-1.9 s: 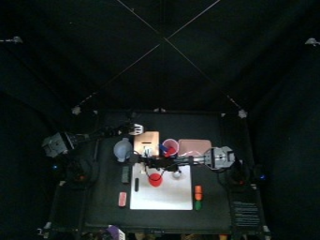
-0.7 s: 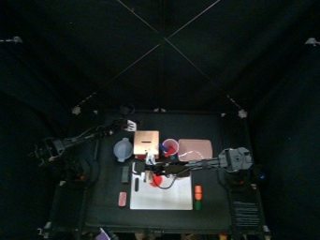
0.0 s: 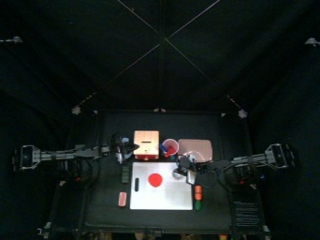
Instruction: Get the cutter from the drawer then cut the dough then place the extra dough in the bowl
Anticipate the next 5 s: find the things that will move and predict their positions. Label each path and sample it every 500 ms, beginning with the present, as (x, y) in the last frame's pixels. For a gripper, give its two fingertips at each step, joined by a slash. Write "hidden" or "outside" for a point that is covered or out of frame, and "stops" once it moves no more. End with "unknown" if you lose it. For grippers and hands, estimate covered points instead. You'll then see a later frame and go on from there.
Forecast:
round metal cutter: (177, 174) (177, 174) (177, 174) (177, 174) (172, 173) (162, 174) (157, 175) (156, 177) stops
left gripper: (139, 146)/(139, 147) (134, 156)/(134, 158) (134, 156)/(134, 158) (134, 156)/(134, 158) (134, 156)/(134, 158) (134, 157)/(134, 159) (134, 158)/(134, 160) (134, 158)/(134, 160) (134, 158)/(134, 160) (134, 158)/(134, 160) (135, 160)/(135, 165)
right gripper: (177, 166)/(174, 171) (179, 169)/(177, 174) (178, 169)/(177, 173) (178, 170)/(177, 173) (173, 169)/(172, 172) (163, 171)/(162, 174) (158, 173)/(157, 176) (157, 174)/(156, 177) (157, 174)/(156, 177) (157, 173)/(157, 180) (162, 171)/(162, 180)

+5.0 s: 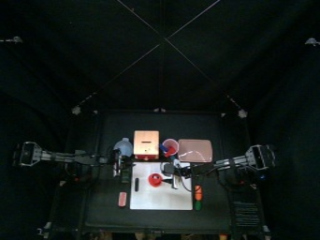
left gripper: (135, 160)/(135, 165) (138, 162)/(138, 171) (143, 169)/(143, 176) (146, 171)/(145, 178) (149, 173)/(147, 180) (151, 174)/(149, 181) (152, 174)/(150, 180) stops
right gripper: (162, 171)/(162, 180) (166, 175)/(166, 183) (167, 174)/(167, 180) (165, 175)/(165, 182) (163, 176)/(162, 184) (161, 176)/(160, 183) (160, 176)/(159, 182) stops

